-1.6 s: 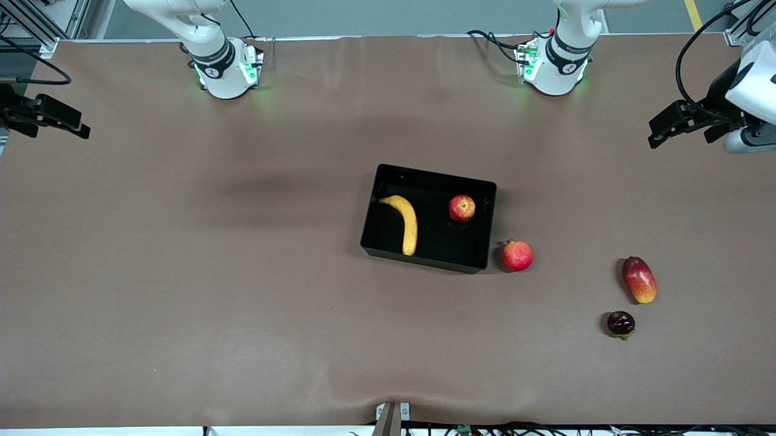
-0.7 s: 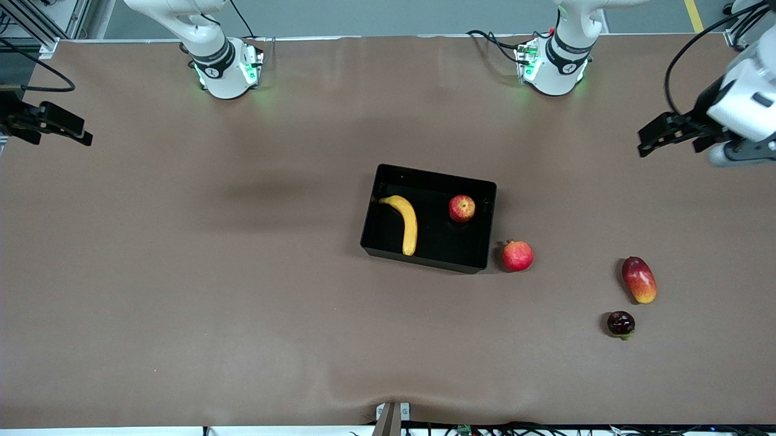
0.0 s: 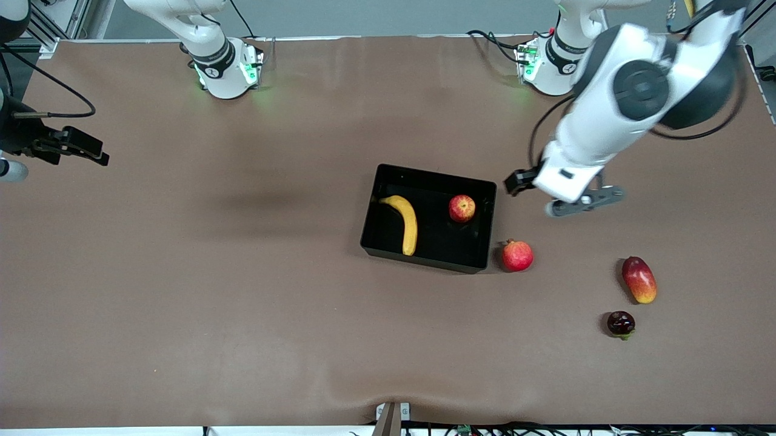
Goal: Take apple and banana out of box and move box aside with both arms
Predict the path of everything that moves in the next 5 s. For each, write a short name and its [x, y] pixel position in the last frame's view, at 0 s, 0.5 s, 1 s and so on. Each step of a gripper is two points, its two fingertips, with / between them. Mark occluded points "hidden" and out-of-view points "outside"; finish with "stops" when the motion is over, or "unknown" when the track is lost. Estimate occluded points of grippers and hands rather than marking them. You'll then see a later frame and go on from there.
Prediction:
red apple: [462, 208] hidden hidden hidden hidden hidden [616, 247] [599, 254] stops
robot's left gripper: [511, 193]/[550, 183] [454, 205]/[486, 191] [448, 215]/[478, 204] [445, 215]/[473, 203] [452, 221]/[476, 210] [519, 225]/[549, 213] [603, 250]/[629, 240] [587, 260]/[611, 252] [589, 265]/[622, 256] [504, 233]/[540, 231] [419, 215]/[452, 221]
robot's right gripper: [61, 160]/[106, 161] [99, 179]/[143, 175] [159, 187]/[201, 177] [199, 191]/[238, 178] [199, 197]/[238, 183] [206, 204]/[244, 191] stops

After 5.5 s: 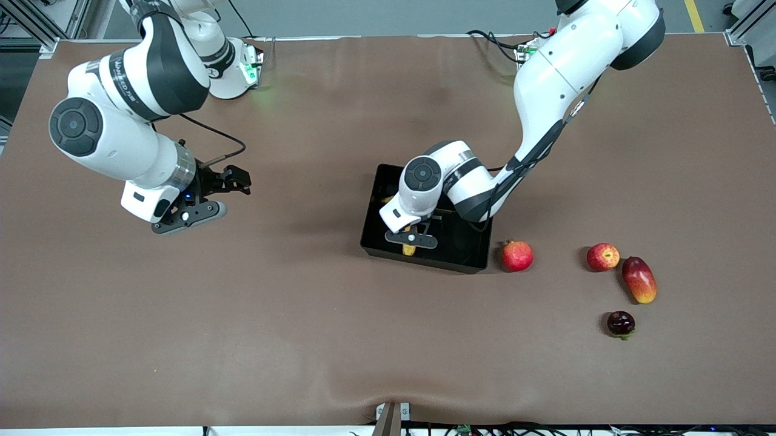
yellow banana: [403, 223] [404, 223] [429, 221] [522, 241] [553, 261] [567, 277] [563, 283] stops
robot's left gripper: [396, 222]/[426, 227] [404, 228]/[417, 230] [430, 224]/[445, 224] [545, 250]/[561, 252] [567, 272]/[581, 278] [557, 286]/[569, 292] [567, 294]/[597, 309] [612, 260]/[658, 272] [636, 199]/[691, 204] [642, 158]/[698, 159] [650, 151]/[705, 147]
robot's right gripper: [209, 204]/[247, 191] [209, 204]/[246, 191] [209, 204]/[246, 191] [209, 204]/[246, 191] [214, 201]/[252, 189] [261, 179]/[301, 172] [304, 181]/[341, 173] [363, 187]/[397, 183] [360, 211]/[392, 209] [361, 211]/[389, 210] [374, 212]/[376, 212]

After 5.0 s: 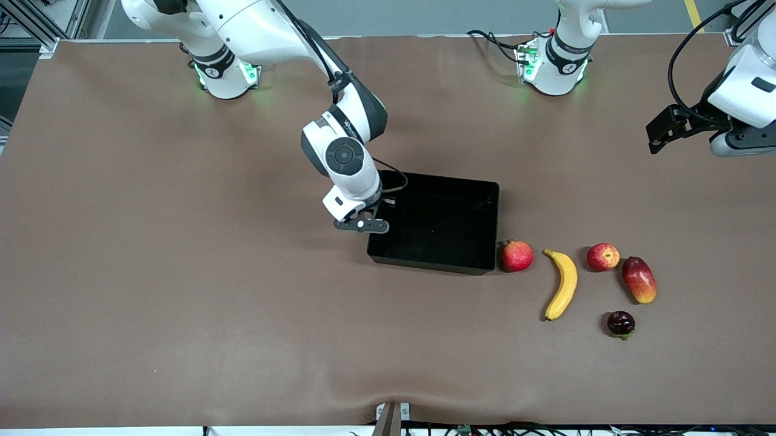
black rectangular box: [434, 222] [400, 230] [314, 247] [202, 252] [175, 253] stops
robot's right gripper: [373, 212]/[377, 212] [344, 221]/[346, 221] [248, 244]/[250, 244] [139, 252]/[141, 251] [112, 252]/[114, 252] [111, 261]/[127, 259] [128, 256]/[161, 254] [114, 227]/[154, 226] [69, 185]/[114, 185] [45, 173]/[92, 173] [46, 173]/[93, 172]

